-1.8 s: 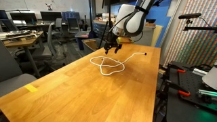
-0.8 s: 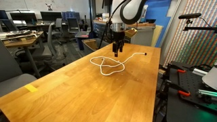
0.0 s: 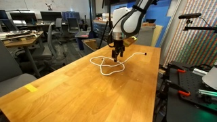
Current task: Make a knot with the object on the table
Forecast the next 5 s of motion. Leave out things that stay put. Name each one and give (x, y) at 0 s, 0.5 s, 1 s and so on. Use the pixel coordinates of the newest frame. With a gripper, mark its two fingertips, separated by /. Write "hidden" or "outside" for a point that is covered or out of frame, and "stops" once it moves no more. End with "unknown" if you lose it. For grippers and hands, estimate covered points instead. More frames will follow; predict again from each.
white rope: (115, 63) (115, 63) (115, 63) (114, 63) (112, 62) (111, 63) (110, 63) (110, 64) (110, 64) (110, 64) (110, 62)
gripper: (121, 57)/(116, 62) (119, 55)/(114, 59) (114, 60)/(111, 63) (111, 60)/(111, 60) (107, 55)/(107, 55) (98, 50)/(97, 50) (102, 59)/(99, 60) (109, 54)/(103, 57) (108, 58)/(100, 61) (105, 62)/(100, 64) (103, 59)/(102, 59)

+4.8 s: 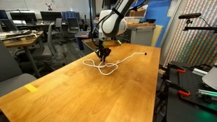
white rope: (110, 64) (109, 58) (109, 51) (111, 42) (129, 31) (125, 36) (109, 47) (110, 52) (110, 59) (110, 66) (110, 66)
gripper: (104, 61)/(101, 62) (100, 46)/(99, 46) (98, 15)/(98, 15) outside outside outside outside (108, 14)/(105, 12) (123, 23)/(117, 20) (122, 44)/(119, 48) (120, 50)/(119, 56)

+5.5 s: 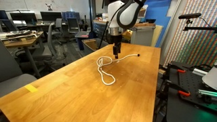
gripper: (119, 53)/(117, 58) (115, 48)/(116, 54) (117, 46)/(118, 52) (119, 55)/(121, 62) (120, 58)/(120, 62) (120, 59)/(120, 60) (119, 55)/(118, 57) (120, 42)/(120, 42) (117, 43)/(118, 47) (111, 47)/(116, 51) (111, 56)/(117, 59)

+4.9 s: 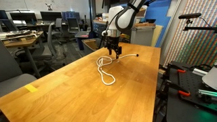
gripper: (111, 55)/(117, 58) (115, 59)/(119, 61) (119, 61)/(120, 61) (122, 51)/(122, 51) (125, 35)/(125, 37) (119, 42)/(117, 47) (112, 49)/(111, 54) (109, 54)/(109, 59) (107, 60)/(107, 62) (105, 64)/(105, 64) (105, 59)/(105, 60)

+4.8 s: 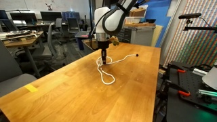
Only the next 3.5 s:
white rope: (110, 66) (110, 54) (113, 43) (116, 33) (131, 28) (131, 30) (123, 36) (123, 39)
gripper: (105, 63)/(105, 64) (108, 45)/(108, 45) (115, 23)/(115, 23) outside outside outside (123, 3)/(122, 2) outside

